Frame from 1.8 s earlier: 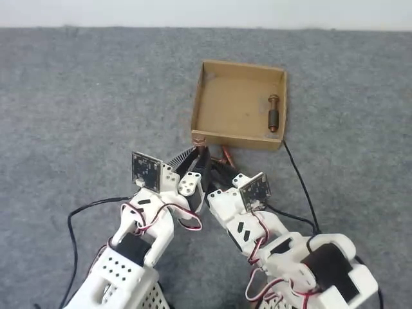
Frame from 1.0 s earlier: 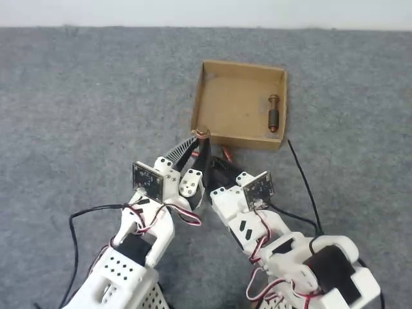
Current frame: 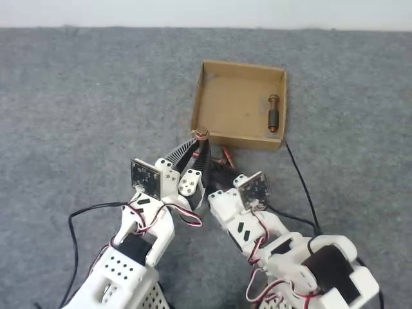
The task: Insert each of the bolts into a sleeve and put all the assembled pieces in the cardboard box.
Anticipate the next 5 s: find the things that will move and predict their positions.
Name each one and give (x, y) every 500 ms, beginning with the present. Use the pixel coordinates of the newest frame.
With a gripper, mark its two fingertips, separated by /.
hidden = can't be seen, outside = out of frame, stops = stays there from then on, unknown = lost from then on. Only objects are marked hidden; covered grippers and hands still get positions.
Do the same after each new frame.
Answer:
copper bolt: (203, 147) (201, 145) (199, 141) (201, 142) (203, 144) (205, 148) (199, 149) (182, 159) (165, 170) (154, 176) (154, 177)
black sleeve: (207, 167) (203, 167) (203, 167) (204, 167) (206, 168) (213, 174) (214, 176) hidden hidden hidden hidden
left gripper: (196, 138)/(207, 140) (195, 136)/(205, 138) (193, 132)/(203, 134) (196, 134)/(206, 136) (198, 136)/(208, 138) (201, 141)/(210, 143) (194, 141)/(203, 143) (177, 153)/(187, 154) (160, 164)/(170, 165) (150, 171)/(160, 172) (150, 171)/(160, 172)
right gripper: (201, 169)/(212, 162) (198, 171)/(209, 163) (198, 170)/(209, 163) (199, 170)/(210, 162) (201, 171)/(212, 164) (208, 177)/(219, 170) (213, 181)/(225, 174) (236, 183)/(248, 178) (259, 186)/(272, 182) (276, 189)/(289, 186) (283, 192)/(296, 190)

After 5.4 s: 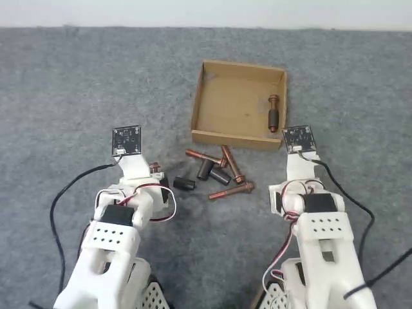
black sleeve: hidden hidden hidden hidden hidden hidden (245, 151) (222, 117) (217, 120) (220, 137) (223, 156)
left gripper: (150, 171)/(160, 172) (150, 171)/(160, 172) (150, 171)/(160, 172) (150, 171)/(160, 172) (150, 171)/(160, 172) (152, 170)/(161, 171) (152, 170)/(162, 171) (153, 170)/(162, 171) (153, 169)/(162, 170) (153, 169)/(162, 170) (145, 165)/(154, 164)
right gripper: (288, 195)/(301, 194) (285, 199)/(297, 198) (284, 198)/(297, 196) (283, 198)/(296, 196) (282, 198)/(295, 196) (275, 183)/(288, 181) (238, 156)/(251, 149) (214, 118)/(229, 112) (209, 121)/(223, 115) (214, 138)/(227, 133) (216, 159)/(230, 152)

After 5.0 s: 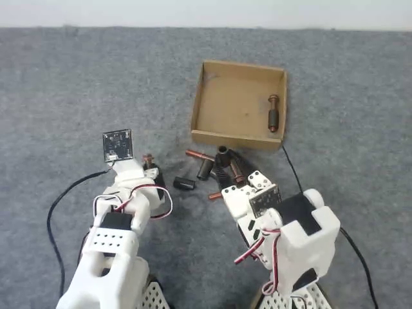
copper bolt: (151, 170) (150, 131) (174, 128) (187, 134) (192, 144) (195, 148) (188, 144) (184, 135) (187, 136) (188, 140) (191, 143)
black sleeve: (223, 156) (216, 160) (205, 167) (201, 171) (201, 173) (197, 176) (195, 178) (195, 178) (197, 177) (198, 176) (199, 174)
left gripper: (145, 165)/(154, 164) (143, 125)/(152, 124) (168, 121)/(178, 120) (180, 126)/(190, 127) (185, 137)/(196, 138) (189, 141)/(199, 143) (181, 138)/(192, 138) (177, 129)/(188, 129) (180, 129)/(191, 131) (181, 132)/(192, 133) (185, 135)/(195, 136)
right gripper: (216, 159)/(230, 152) (210, 163)/(222, 155) (200, 171)/(212, 162) (195, 176)/(207, 166) (196, 177)/(207, 167) (191, 181)/(202, 171) (189, 182)/(200, 173) (189, 182)/(200, 173) (191, 181)/(202, 172) (192, 181)/(203, 171) (194, 178)/(205, 168)

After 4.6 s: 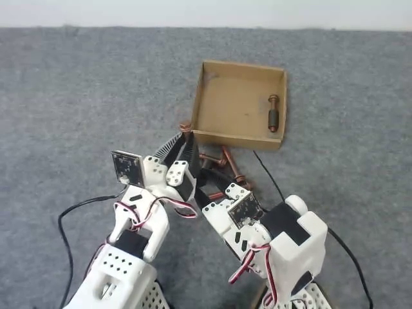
copper bolt: (188, 140) (192, 144) (194, 146) (201, 149) (207, 151) (213, 151) (220, 149) (237, 133) (257, 101) (256, 86) (253, 95)
black sleeve: (198, 176) (200, 173) (202, 169) (205, 164) (209, 160) (213, 155) (220, 151) (237, 133) (257, 102) (256, 84) (252, 89)
left gripper: (182, 132)/(192, 133) (185, 135)/(196, 136) (188, 140)/(198, 140) (189, 142)/(203, 144) (189, 144)/(208, 148) (190, 145)/(213, 151) (184, 143)/(203, 147) (163, 147)/(172, 148) (130, 166)/(135, 166) stops
right gripper: (192, 181)/(203, 171) (194, 177)/(206, 167) (196, 173)/(208, 163) (201, 165)/(212, 156) (205, 158)/(217, 150) (208, 153)/(221, 145) (214, 149)/(228, 143) (231, 132)/(245, 127) (250, 100)/(266, 98) (248, 85)/(264, 83) (248, 93)/(261, 91)

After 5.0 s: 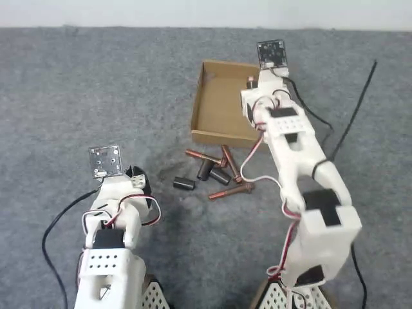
copper bolt: (253, 95) (254, 107) (254, 118) stops
black sleeve: (252, 89) hidden hidden hidden (252, 111) stops
right gripper: (248, 93)/(261, 91) (248, 102)/(263, 99) (248, 111)/(265, 108) (238, 137)/(254, 132) (227, 163)/(242, 156) (212, 174)/(226, 165) (209, 176)/(223, 165) (209, 177)/(221, 166) (209, 179)/(220, 167) (210, 179)/(218, 168) (215, 172)/(224, 162)

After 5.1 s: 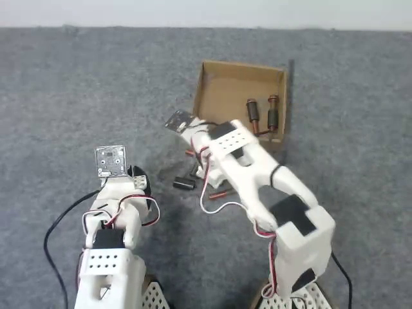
left gripper: (130, 165)/(136, 166) (130, 165)/(136, 166) (130, 165)/(136, 166) (143, 167)/(150, 169) (168, 170)/(176, 175) (209, 175)/(218, 185) (222, 179)/(231, 193) (229, 177)/(238, 191) (232, 179)/(239, 191) (235, 183)/(239, 190) (234, 184)/(238, 191)
right gripper: (216, 170)/(225, 161) (259, 180)/(270, 176) (301, 190)/(314, 190) (319, 201)/(331, 204) (321, 203)/(333, 207) stops

